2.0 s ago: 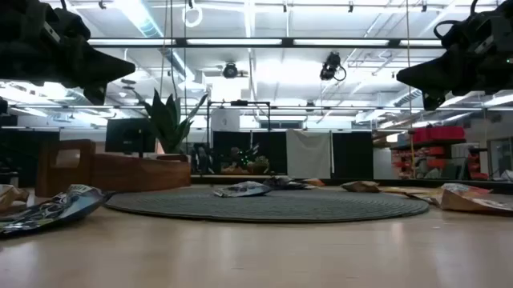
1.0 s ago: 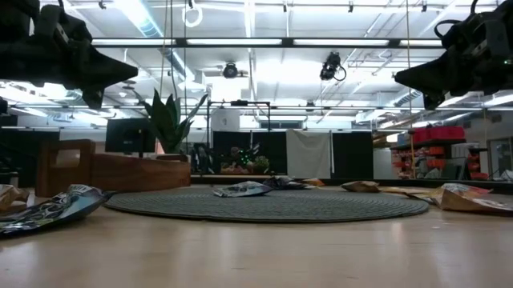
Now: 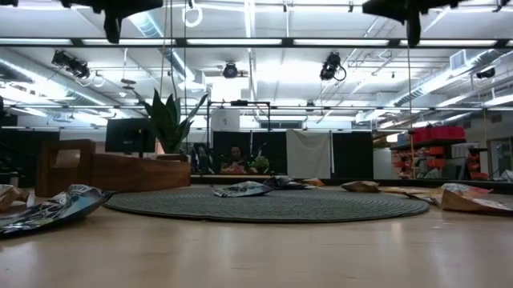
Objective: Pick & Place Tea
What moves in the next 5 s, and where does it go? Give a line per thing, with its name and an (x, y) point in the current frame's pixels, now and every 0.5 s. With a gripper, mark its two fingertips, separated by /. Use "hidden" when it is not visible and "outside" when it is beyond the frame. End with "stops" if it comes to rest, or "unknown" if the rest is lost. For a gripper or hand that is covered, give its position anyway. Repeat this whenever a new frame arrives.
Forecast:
brown paper tea packet: (6, 198) (6, 198) (6, 198) (6, 198) (6, 198) (6, 189) (5, 176) (4, 164) (105, 72) hidden hidden
robot's left gripper: (165, 1)/(165, 1) (171, 32)/(172, 29) (96, 5)/outside (37, 86)/outside (53, 170)/outside (42, 204)/outside (7, 187)/outside outside (130, 44)/(129, 44) outside outside
robot's right gripper: (360, 7)/(360, 10) (339, 34)/(340, 38) (342, 65)/(345, 75) (340, 71)/(344, 82) (341, 71)/(344, 82) (341, 70)/(345, 82) (342, 71)/(346, 82) (343, 72)/(347, 84) (341, 64)/(344, 77) outside/(308, 10) outside

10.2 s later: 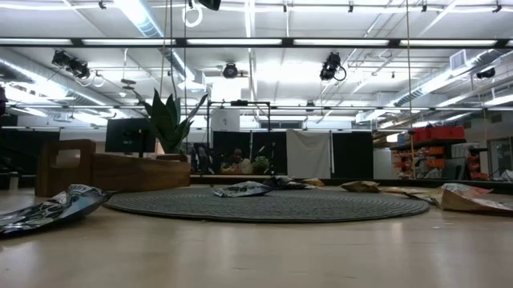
brown paper tea packet: hidden (214, 9) (167, 59) (155, 103) (153, 139) (155, 147) (157, 150) (159, 152) hidden hidden hidden
robot's left gripper: outside (202, 13)/(202, 13) (159, 54)/(160, 54) (158, 105)/(158, 105) (157, 130)/(157, 130) (152, 139)/(152, 139) (155, 139)/(157, 139) (157, 141)/(164, 141) (175, 99)/(184, 96) (200, 63)/(208, 56) (201, 63)/(209, 57)
robot's right gripper: outside outside outside/(290, 9) outside/(287, 2) outside/(287, 2) outside/(287, 2) outside/(287, 1) outside (291, 20)/(297, 29) (325, 91)/(342, 99) (347, 145)/(367, 147)

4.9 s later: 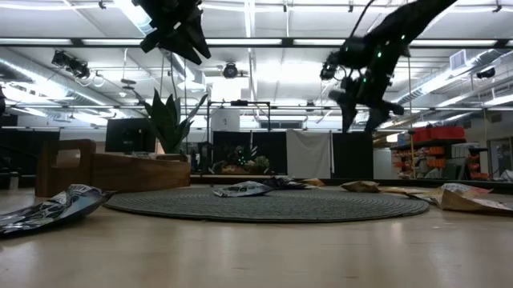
brown paper tea packet: (366, 186) (366, 186) (366, 186) (361, 184) (339, 140) (306, 70) (282, 49) (276, 57) stops
robot's left gripper: (201, 63)/(209, 57) (202, 63)/(210, 56) (202, 63)/(210, 56) (202, 63)/(210, 56) (208, 60)/(217, 52) (229, 48)/(236, 36) (251, 46)/(257, 32) (260, 57)/(267, 42) (265, 56)/(271, 41) (266, 53)/(271, 40) (269, 50)/(269, 50)
robot's right gripper: (344, 135)/(364, 138) (357, 173)/(379, 174) (359, 183)/(378, 185) (363, 184)/(365, 185) (341, 141)/(341, 141) (307, 64)/(307, 64) (287, 63)/(286, 63) stops

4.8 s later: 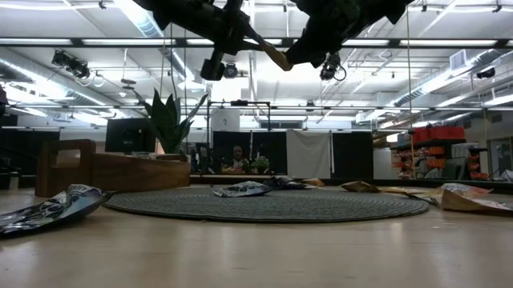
brown paper tea packet: (276, 55) (273, 54) (205, 89) (184, 119) (162, 148) (157, 157) (157, 158) (151, 160) stops
robot's left gripper: (269, 49)/(269, 48) (264, 47)/(264, 47) (202, 81)/(202, 81) (168, 113)/(168, 113) (160, 142)/(160, 142) (157, 150)/(157, 150) (153, 151)/(161, 149) (145, 149)/(157, 148) (171, 96)/(179, 91) (181, 63)/(188, 58) (182, 63)/(188, 58)
robot's right gripper: (281, 62)/(281, 62) (295, 53)/(293, 60) (312, 43)/(311, 58) (312, 44)/(311, 59) (311, 43)/(311, 59) (311, 42)/(310, 58) (311, 42)/(310, 58) (311, 42)/(310, 58) (337, 53)/(336, 73) (429, 60)/(422, 83) (442, 112)/(429, 126)

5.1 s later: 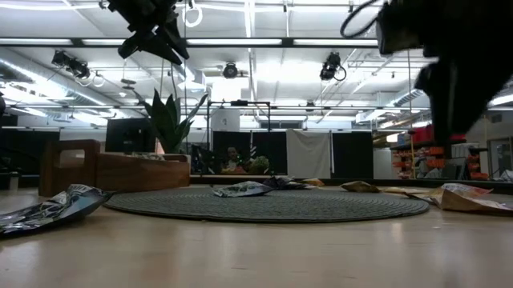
brown paper tea packet: (476, 202) (476, 202) (481, 204) (470, 131) (358, 50) (289, 4) hidden hidden hidden (266, 1) (265, 2)
robot's left gripper: (182, 63)/(188, 58) (182, 63)/(188, 57) (182, 63)/(188, 57) (182, 63)/(188, 57) (204, 34)/(207, 27) outside outside outside outside outside outside
robot's right gripper: (451, 139)/(436, 147) (462, 208)/(441, 198) (461, 207)/(454, 204) (442, 137)/(442, 137) (321, 35)/(321, 35) outside outside outside outside outside outside

